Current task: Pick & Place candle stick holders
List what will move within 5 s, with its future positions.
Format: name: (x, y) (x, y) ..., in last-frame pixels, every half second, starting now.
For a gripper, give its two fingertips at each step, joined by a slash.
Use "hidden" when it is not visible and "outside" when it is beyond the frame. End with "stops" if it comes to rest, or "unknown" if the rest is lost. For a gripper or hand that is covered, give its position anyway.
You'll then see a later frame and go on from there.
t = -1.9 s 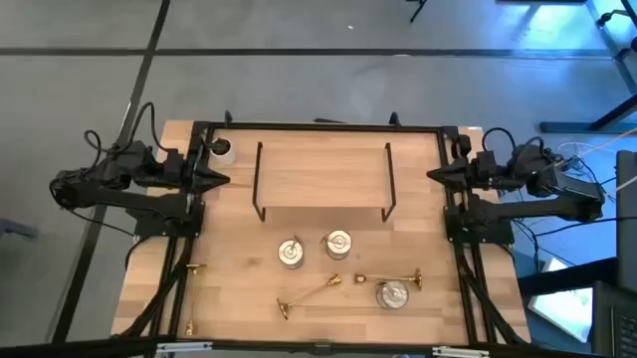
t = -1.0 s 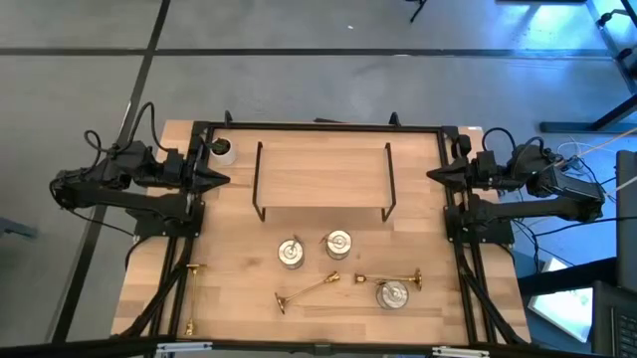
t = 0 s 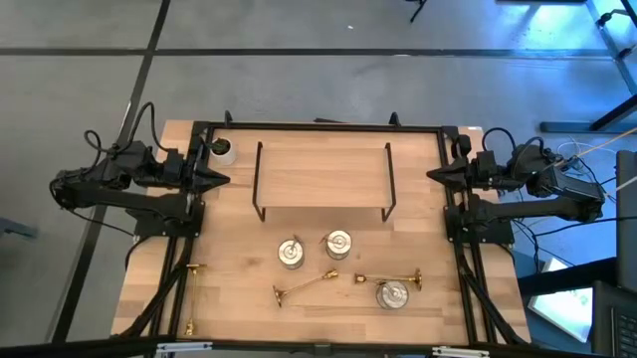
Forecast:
robot's left gripper: (233, 179)/(233, 180) (230, 163)/(230, 163) (245, 213)/(245, 213) (277, 223)/(276, 223) (280, 224)/(280, 224) (275, 238)/(274, 238) (269, 253)/(268, 253) (275, 250)/(275, 250) (286, 269)/(286, 269) (271, 311)/(271, 311) (259, 325)/(259, 326)
robot's right gripper: (426, 174)/(426, 174) (426, 174)/(426, 173) (426, 174)/(426, 174) (426, 174)/(426, 174) (426, 174)/(426, 173) (427, 173)/(427, 173) (382, 198)/(380, 193) (390, 268)/(384, 256) (394, 304)/(389, 288) (401, 312)/(405, 296) (397, 337)/(401, 321)

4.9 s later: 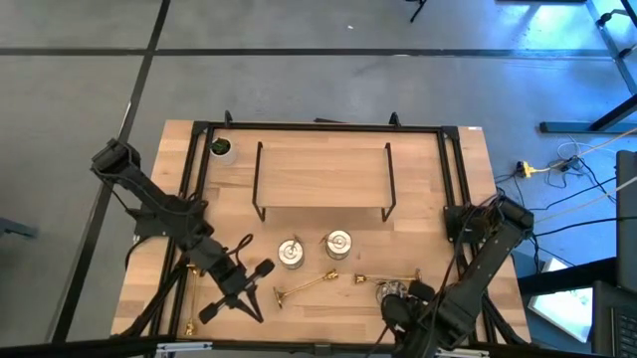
robot's left gripper: (262, 322)/(262, 323) (244, 340)/(243, 340) (236, 344)/(236, 345) (238, 345)/(238, 345) (240, 347)/(240, 347) stops
robot's right gripper: (397, 333)/(402, 317) (397, 348)/(401, 330) outside/(368, 343) outside/(356, 353) (381, 333)/(384, 302) (393, 304)/(401, 275) (392, 302)/(397, 272) (395, 303)/(399, 274) (386, 322)/(388, 292) (373, 325)/(378, 297) outside/(368, 341)

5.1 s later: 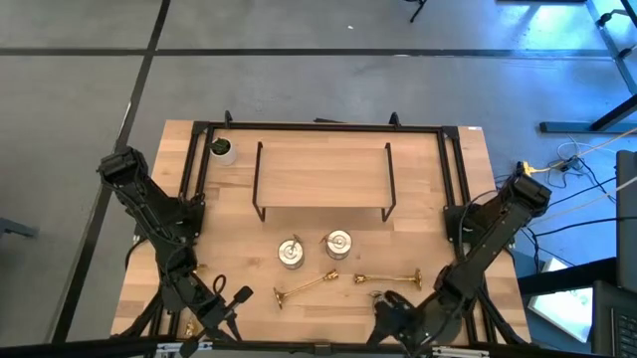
robot's right gripper: outside/(366, 350) outside outside/(393, 327) outside outside outside/(377, 338) (381, 332)/(396, 307) (386, 315)/(405, 293) (389, 321)/(407, 299) (383, 324)/(400, 301) (382, 331)/(398, 306)

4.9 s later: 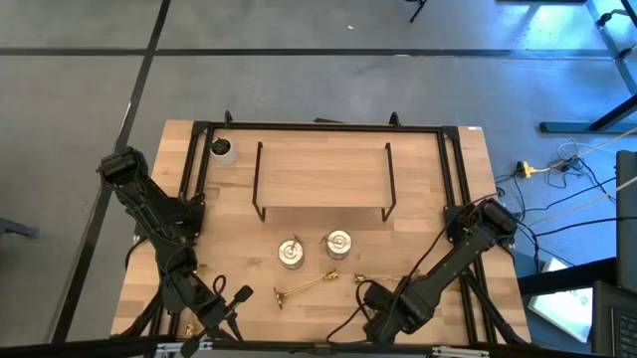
large glass candle jar: hidden hidden hidden hidden hidden hidden hidden hidden (347, 167) (354, 154) (358, 154)
robot's left gripper: (244, 349)/(244, 349) (245, 349)/(244, 349) (245, 349)/(244, 349) (244, 349)/(244, 349) (244, 349)/(244, 349) (244, 349)/(244, 349) (244, 349)/(244, 349) (243, 349)/(243, 350) (242, 350)/(242, 350) (263, 323)/(263, 323) (279, 304)/(279, 305)
robot's right gripper: (382, 330)/(398, 305) (379, 334)/(394, 310) (373, 333)/(389, 309) (373, 330)/(389, 307) (374, 323)/(389, 300) (374, 320)/(391, 301) (372, 312)/(388, 290) (331, 238)/(348, 217) (331, 176)/(346, 159) (342, 164)/(354, 145) (351, 163)/(362, 144)

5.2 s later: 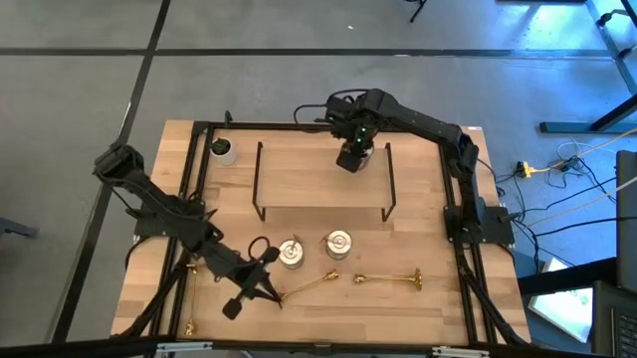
robot's right gripper: (351, 163)/(363, 143) (351, 165)/(362, 143) (355, 155)/(368, 133) (329, 129)/(341, 109) (334, 119)/(334, 119) (338, 135)/(339, 135) (354, 143)/(354, 142) (339, 128)/(339, 128) (344, 156)/(344, 156) (346, 209)/(346, 209) (348, 253)/(349, 252)

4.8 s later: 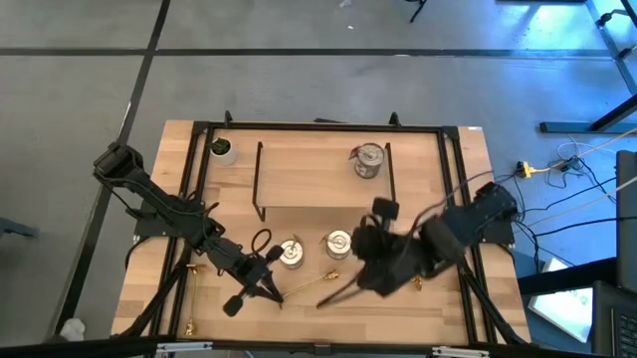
robot's left gripper: (283, 302)/(283, 302) (287, 298)/(287, 298) (289, 295)/(289, 295) (304, 268)/(304, 269) (316, 237)/(316, 237) (313, 235)/(313, 235) (304, 249)/(304, 250) (297, 264)/(297, 264) (288, 282)/(288, 283) (284, 297)/(284, 297) (281, 301)/(280, 301)
robot's right gripper: (352, 236)/(352, 236) (344, 265)/(344, 265) (346, 325)/(346, 325) (355, 312)/(355, 312) (361, 266)/(361, 265) (353, 245)/(353, 242) (347, 258)/(350, 242) (337, 259)/(344, 243) (335, 251)/(350, 239) (336, 260)/(353, 246) (335, 255)/(349, 238)

